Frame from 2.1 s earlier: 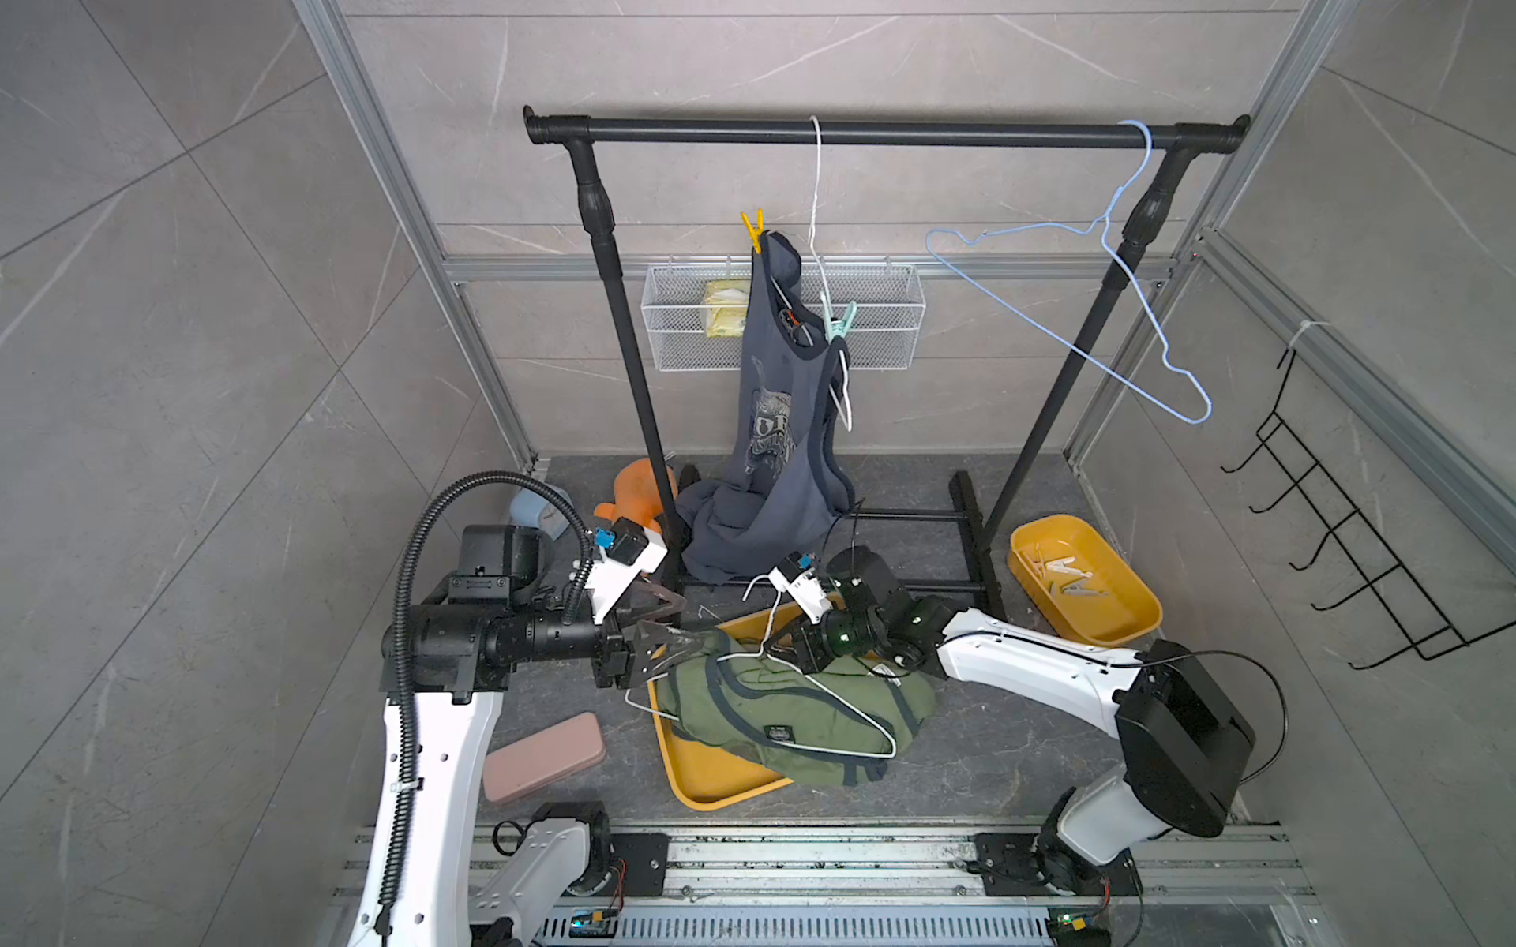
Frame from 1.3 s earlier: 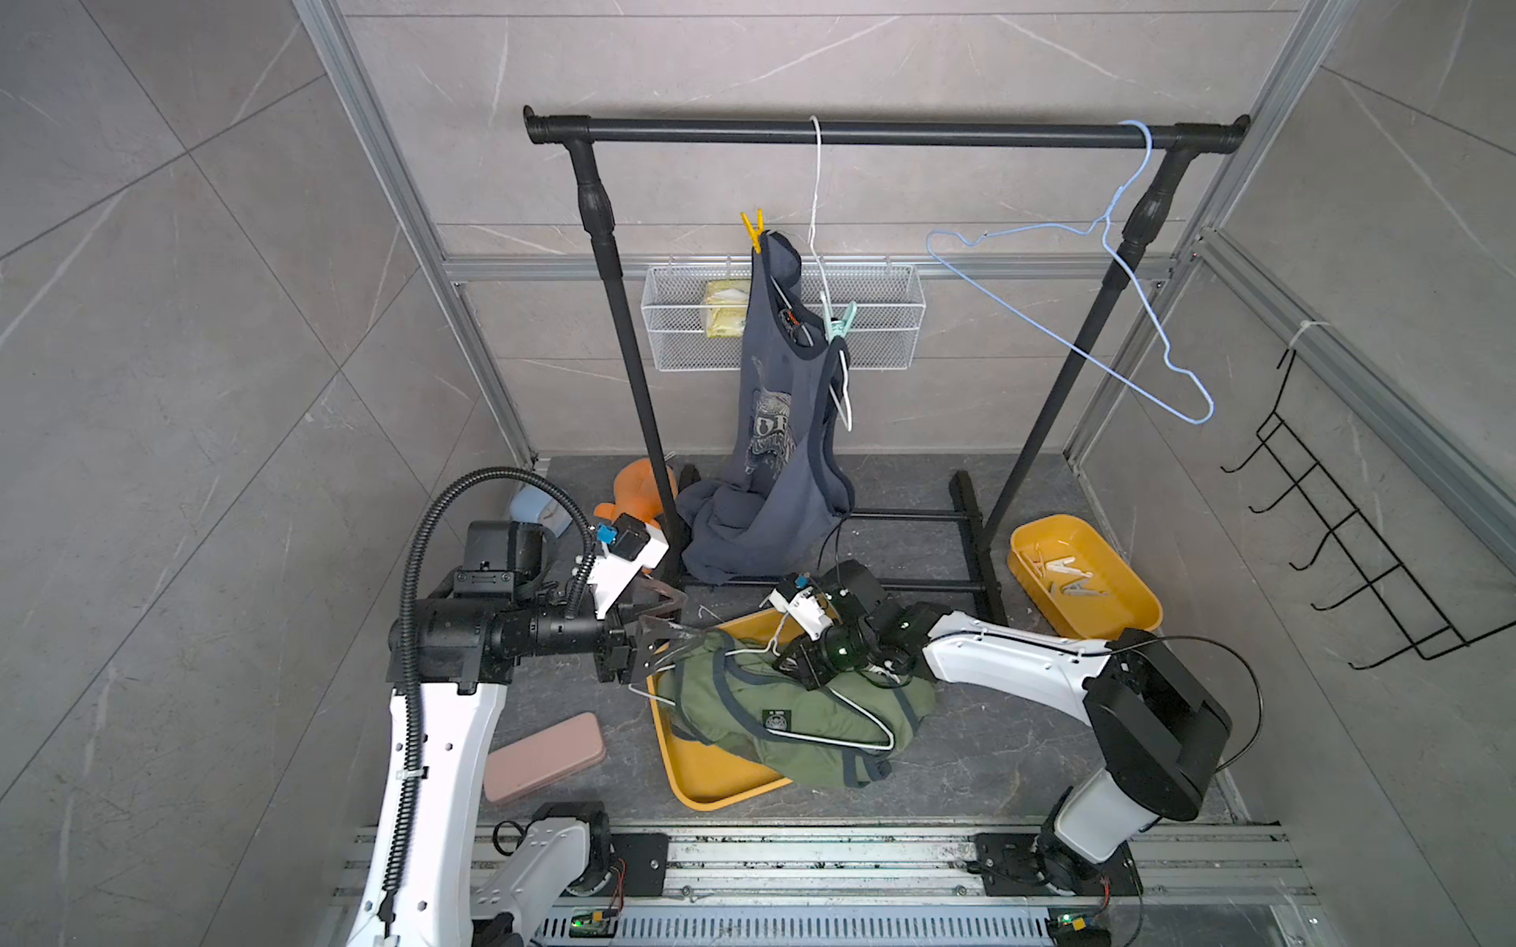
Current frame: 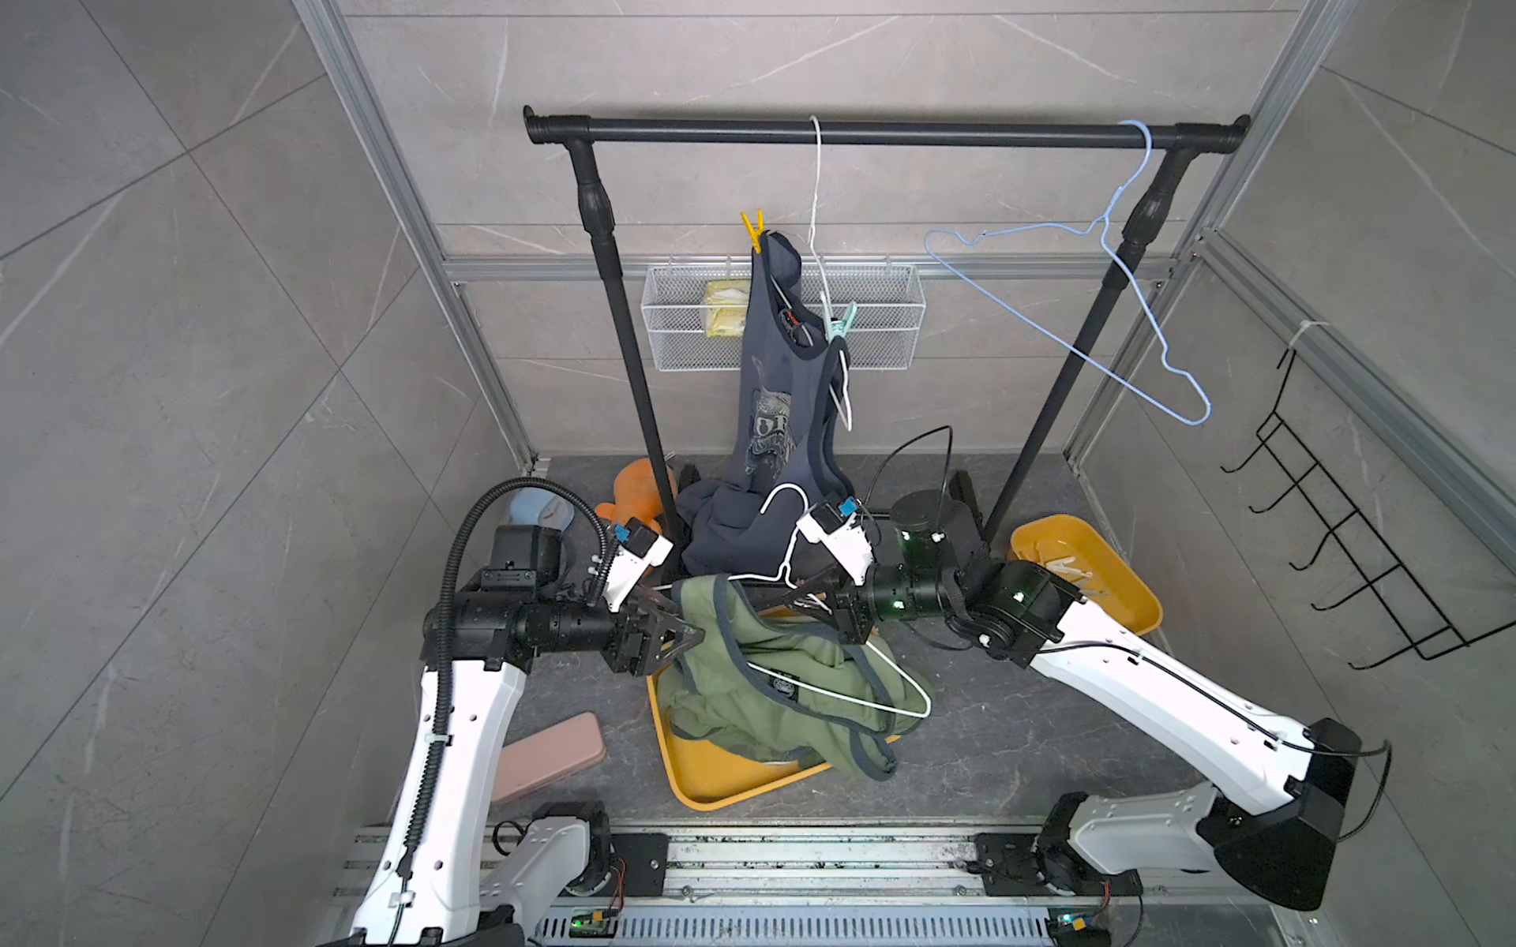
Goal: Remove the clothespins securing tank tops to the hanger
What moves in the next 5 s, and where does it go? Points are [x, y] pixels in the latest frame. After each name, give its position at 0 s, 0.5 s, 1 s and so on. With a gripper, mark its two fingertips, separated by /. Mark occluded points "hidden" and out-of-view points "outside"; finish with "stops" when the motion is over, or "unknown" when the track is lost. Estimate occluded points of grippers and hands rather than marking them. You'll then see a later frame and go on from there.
white wire hanger: [793, 620] [789, 617] [786, 619] [784, 625] [801, 642] [811, 648] [797, 642] [777, 633] [769, 633] [767, 625] [807, 619]
robot's left gripper: [676, 610]/[701, 636] [663, 605]/[695, 634] [686, 614]/[693, 620] [683, 608]/[684, 609] [677, 602]/[679, 603] [674, 605]/[675, 606] [681, 603]/[682, 604] [677, 597]/[697, 628] [691, 629]/[693, 632] [688, 617]/[689, 620] [688, 575]/[702, 594]
robot's right gripper: [786, 600]/[786, 600] [780, 599]/[781, 599] [772, 599]/[772, 599] [776, 610]/[776, 610] [798, 621]/[798, 621] [819, 627]/[819, 627] [785, 623]/[785, 623] [769, 614]/[769, 614] [768, 609]/[769, 608] [758, 594]/[758, 594] [782, 594]/[783, 594]

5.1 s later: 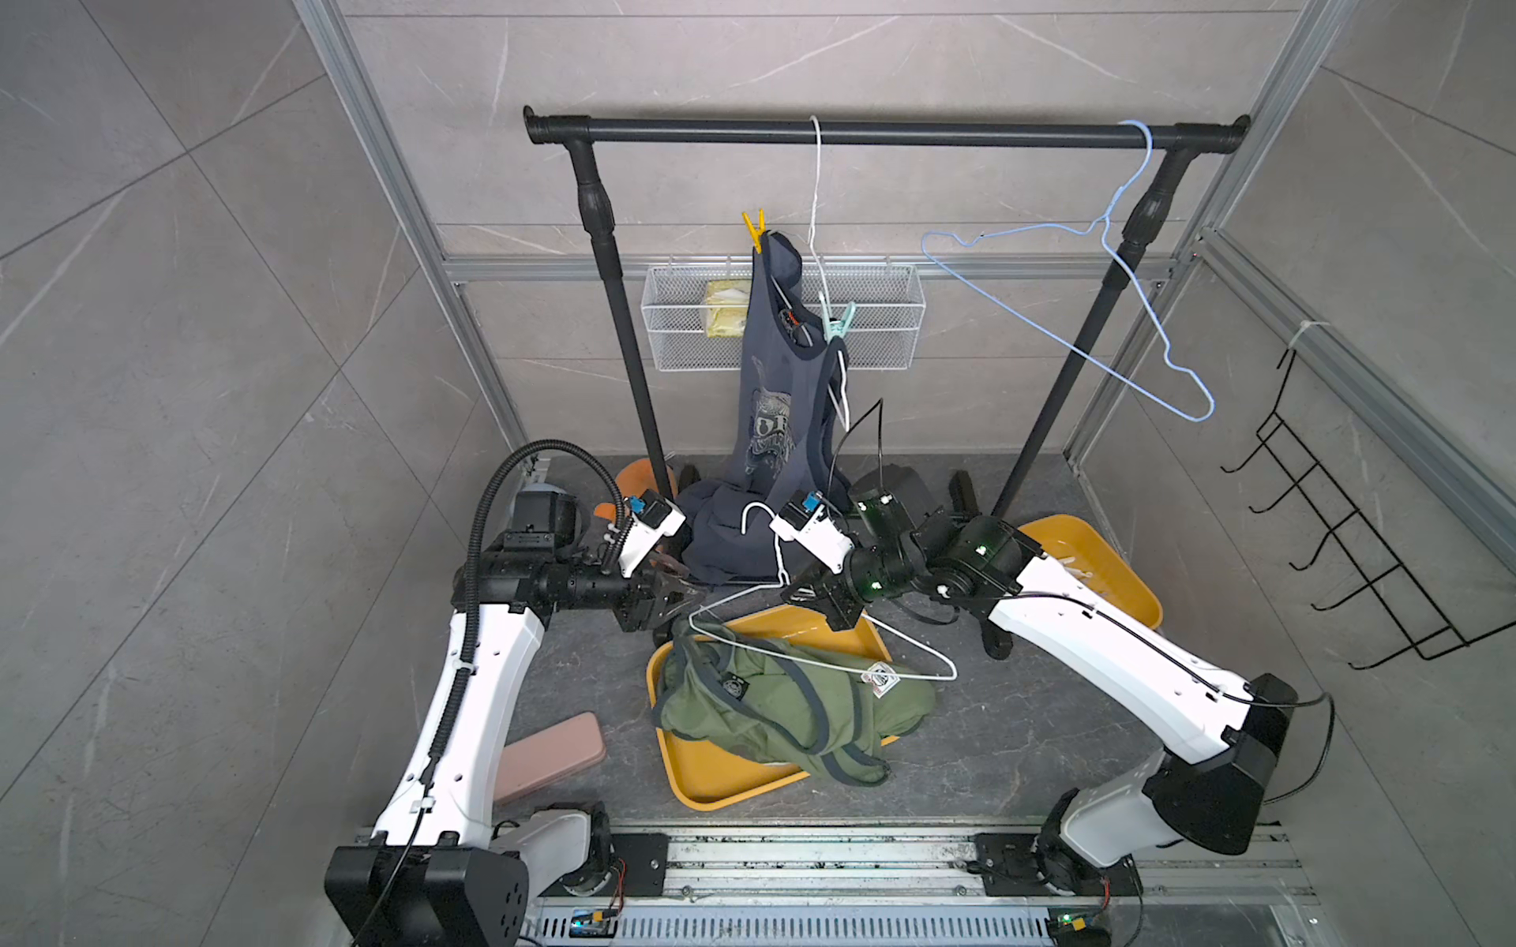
white wire hanger: [812, 618] [859, 624] [985, 624] [998, 504] [999, 511] [975, 614] [921, 634] [890, 612] [872, 616] [907, 594] [953, 493]
robot's left gripper: [688, 574]/[703, 595] [685, 589]/[700, 614] [675, 560]/[694, 588] [677, 540]/[698, 565] [702, 532]/[717, 561] [770, 553]/[775, 615] [798, 592]/[792, 649] [779, 627]/[779, 630] [759, 618]/[759, 621] [753, 557]/[758, 635] [752, 550]/[759, 625]
robot's right gripper: [785, 596]/[785, 596] [825, 598]/[825, 598] [957, 584]/[957, 583] [963, 460]/[963, 459] [974, 430]/[975, 430] [967, 605]/[967, 605] [892, 599]/[892, 598] [872, 602]/[873, 585] [904, 620]/[906, 612] [942, 609]/[942, 609] [1093, 557]/[1093, 557]

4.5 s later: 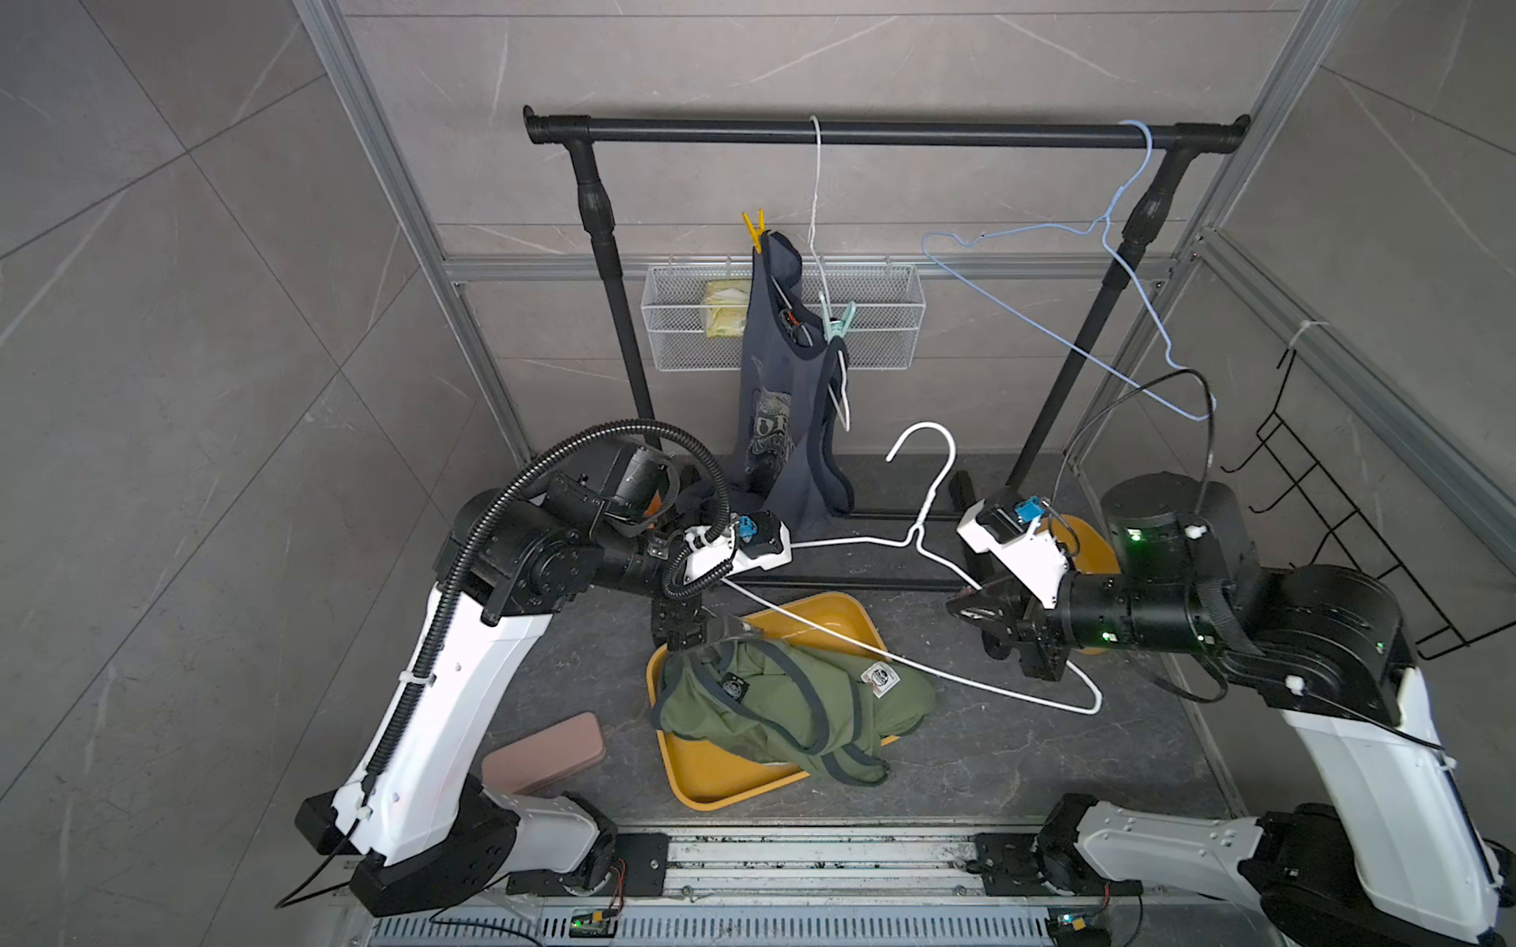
white wire hanger: [910, 592] [956, 485] [990, 374] [982, 262] [998, 236] [995, 239] [981, 269] [1000, 287] stops
yellow clothespin: [753, 232] [753, 232] [753, 232] [753, 232] [753, 232] [753, 232] [753, 232] [753, 232] [753, 232] [753, 230] [715, 228]
robot's left gripper: [751, 552]/[758, 631] [753, 551]/[759, 625] [775, 583]/[782, 645] [794, 571]/[800, 626] [807, 568]/[811, 618] [805, 572]/[809, 622] [789, 572]/[792, 631] [745, 538]/[763, 608] [700, 539]/[731, 600] stops
robot's right gripper: [951, 606]/[951, 605] [1091, 550]/[1091, 550] [1004, 395]/[1004, 395] [991, 276]/[991, 276] [981, 254]/[981, 254] [997, 265]/[997, 265] [983, 287]/[1017, 283] [1018, 314]/[1054, 309] [907, 360]/[932, 350] [833, 396]/[863, 388] [829, 387]/[839, 384]

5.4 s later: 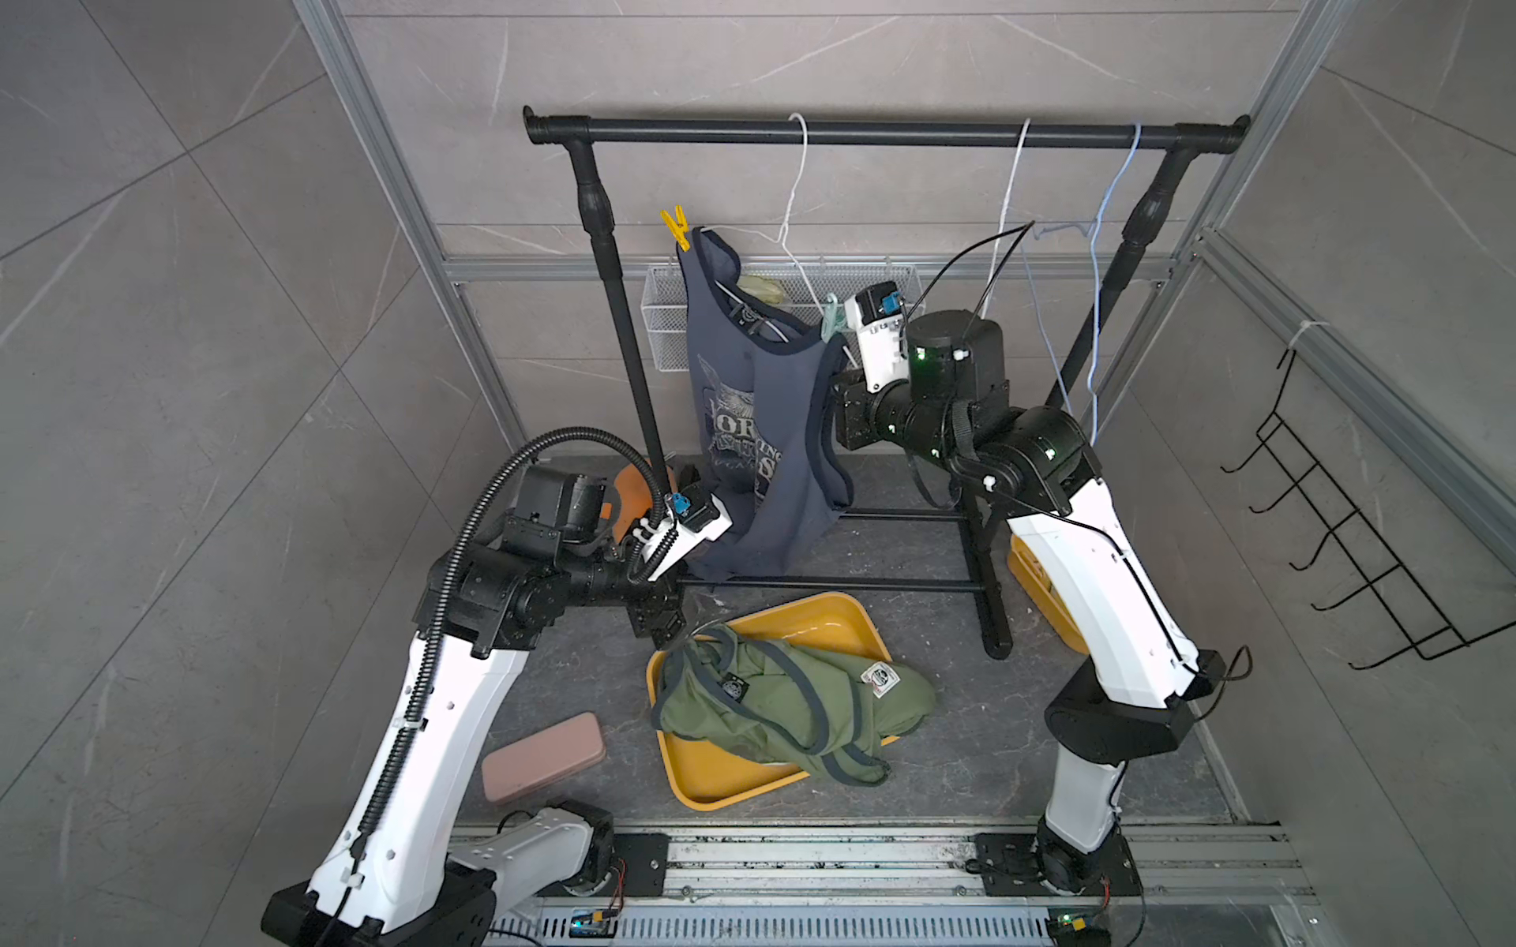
navy printed tank top: [763, 414] [771, 408] [779, 402] [812, 417] [860, 401] [916, 393] [892, 465] [812, 578] [790, 636] [788, 674] [785, 687]
white wire hanger: [777, 275] [788, 259] [798, 244] [838, 256] [968, 225] [1125, 206] [1081, 272] [868, 402] [799, 490] [780, 544] [777, 565]
yellow clothespin: [678, 227] [679, 211] [680, 194] [692, 215] [725, 119] [774, 21] [729, 117] [628, 339] [621, 426] hidden hidden
mint green clothespin: [831, 317] [855, 309] [879, 301] [943, 322] [1119, 322] [1319, 346] [1266, 399] [1011, 458] [914, 523] [896, 567] [898, 582]
robot's left gripper: [706, 549]/[733, 609] [707, 549]/[734, 609] [707, 554]/[732, 615] [701, 558]/[725, 627] [690, 520]/[729, 586] [690, 584]/[703, 668] [683, 597]/[689, 698] [684, 602]/[689, 707] [672, 597]/[686, 698] [682, 532]/[706, 615] [705, 511]/[724, 578]
robot's right gripper: [834, 380]/[835, 380] [863, 337]/[864, 336] [876, 367]/[877, 367] [933, 392]/[934, 391] [1049, 394]/[1050, 393] [1183, 427]/[1183, 425] [1111, 473]/[1112, 472] [972, 529]/[972, 528] [889, 585]/[890, 584] [897, 627]/[898, 626] [899, 641]/[900, 640]

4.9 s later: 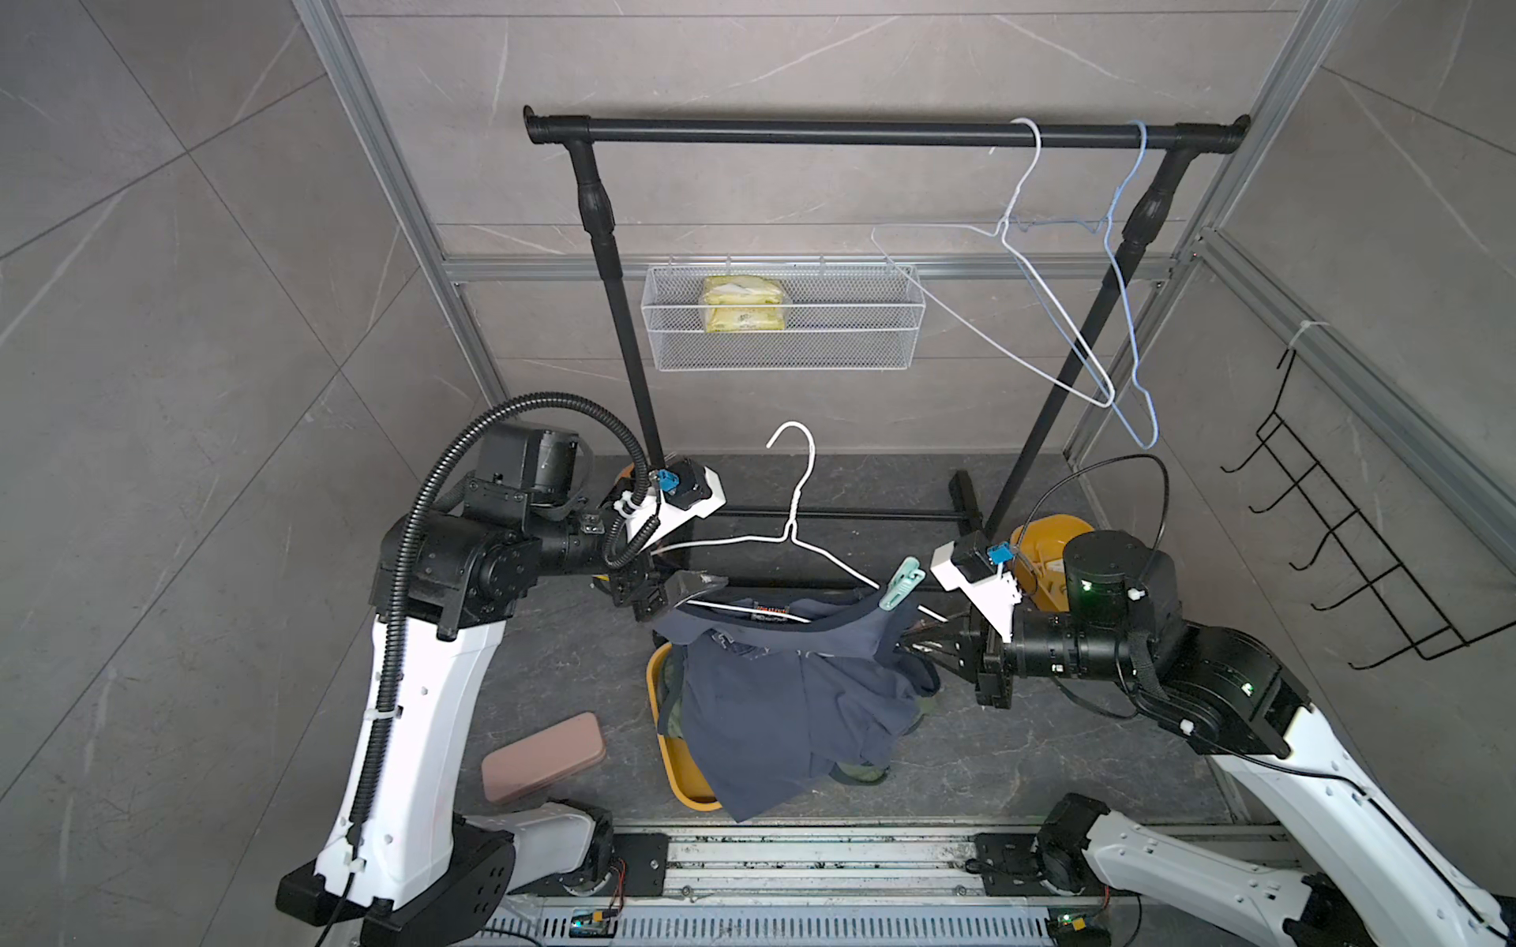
white wire hanger: [782, 563] [765, 568] [754, 589] [750, 607] [753, 621] [753, 627] [755, 622] [761, 614] [766, 606] stops
yellow clothespin: hidden [585, 587] [567, 623] [559, 648] [559, 664] [557, 669] [562, 661] [570, 649] [576, 641] [582, 640] [589, 637]
mint green clothespin: [902, 582] [886, 580] [863, 586] [856, 596] [862, 608] [860, 618] [877, 594] hidden hidden [1064, 566] [1060, 573]
robot's left gripper: [700, 506]/[723, 580] [720, 550]/[725, 580] [707, 581]/[708, 584] [710, 596]/[710, 599] [710, 616]/[711, 620] [709, 623]/[709, 626] [712, 618]/[712, 622] [720, 604]/[720, 608] [724, 600]/[724, 603] stops
robot's right gripper: [900, 640]/[900, 639] [886, 638]/[887, 637] [855, 638]/[861, 621] [870, 637]/[879, 602] [847, 614]/[857, 583] [845, 616]/[847, 597] [866, 565]/[868, 561] [950, 553]/[956, 552] [1014, 582]/[1020, 583] [1085, 552]/[1091, 556] [1073, 562]/[1078, 566]

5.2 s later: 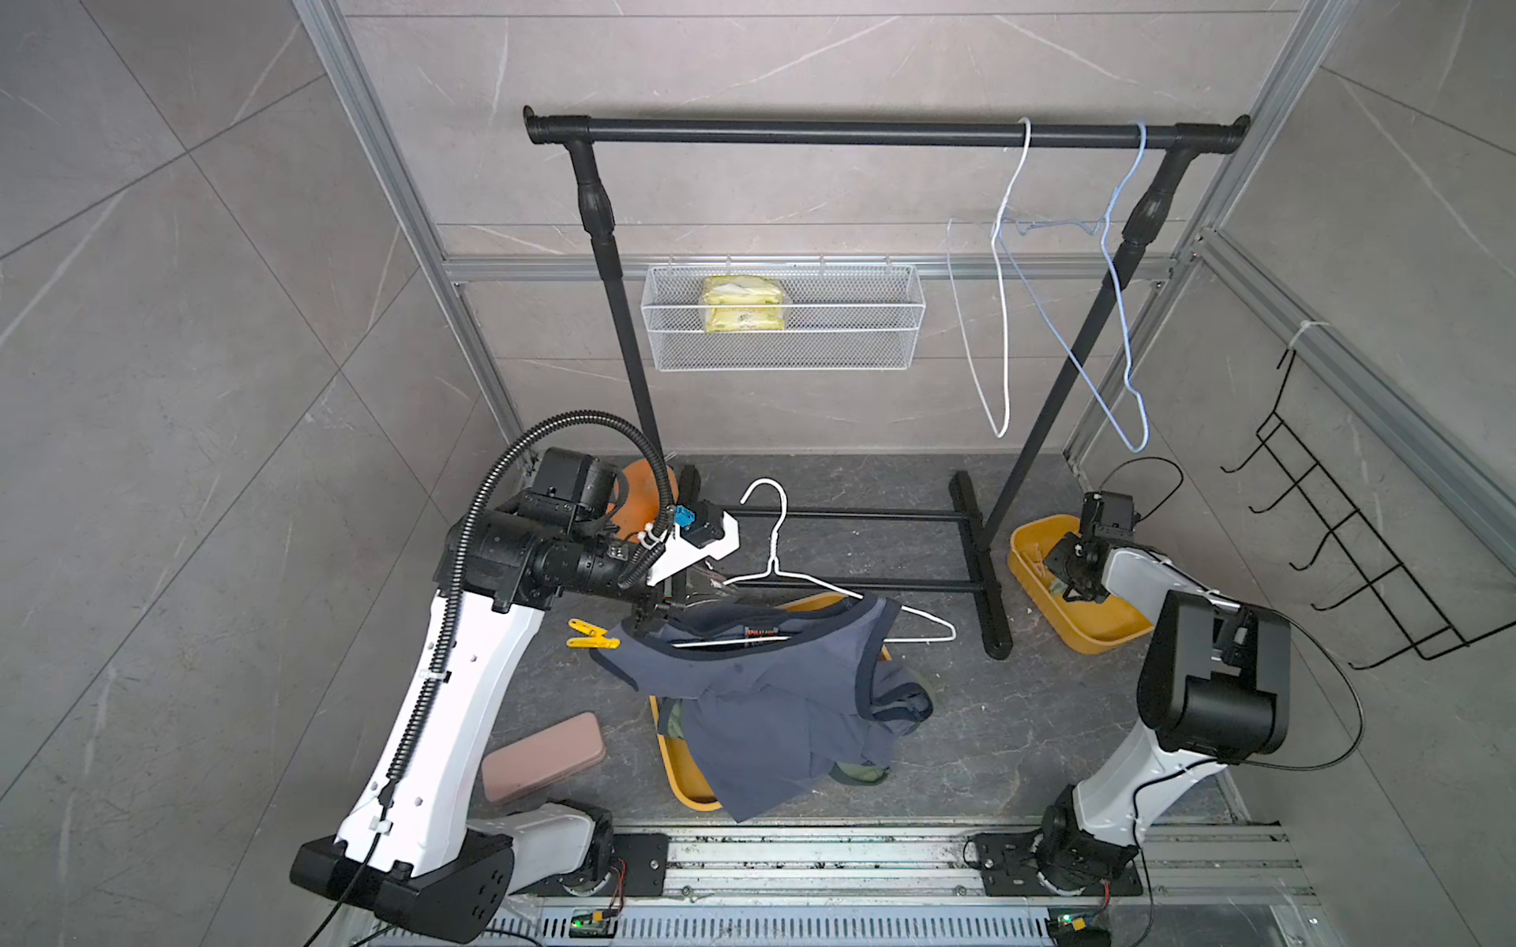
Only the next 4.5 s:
navy printed tank top: [775, 696] [776, 695] [777, 694] [779, 693] [782, 691] [780, 696] [778, 701] [784, 701] [796, 695] [810, 692]
white wire hanger: [775, 597] [779, 592] [783, 590] [787, 586] [791, 579] [791, 588] [791, 604] [811, 611] [867, 622] [926, 631]
yellow clothespin: [592, 634] [600, 632] [605, 632] [607, 632] [608, 627] [605, 634] [600, 642] [616, 617] [659, 584] [717, 574]
robot's left gripper: [736, 593]/[736, 596] [739, 589]/[739, 592] [746, 586]/[746, 589] [750, 586]/[751, 589] [753, 576]/[753, 579] [751, 585]/[751, 588] [751, 601]/[751, 604] [751, 594]/[751, 613] [734, 543]/[736, 611] [726, 538]/[726, 599]
robot's right gripper: [1064, 564]/[1079, 575] [1062, 560]/[1082, 576] [1030, 585]/[1045, 594] [999, 608]/[1010, 601] [923, 506]/[930, 489] [820, 587]/[833, 555] [797, 597]/[805, 581] [813, 607]/[813, 606] [870, 607]/[871, 607] [939, 608]/[940, 608]

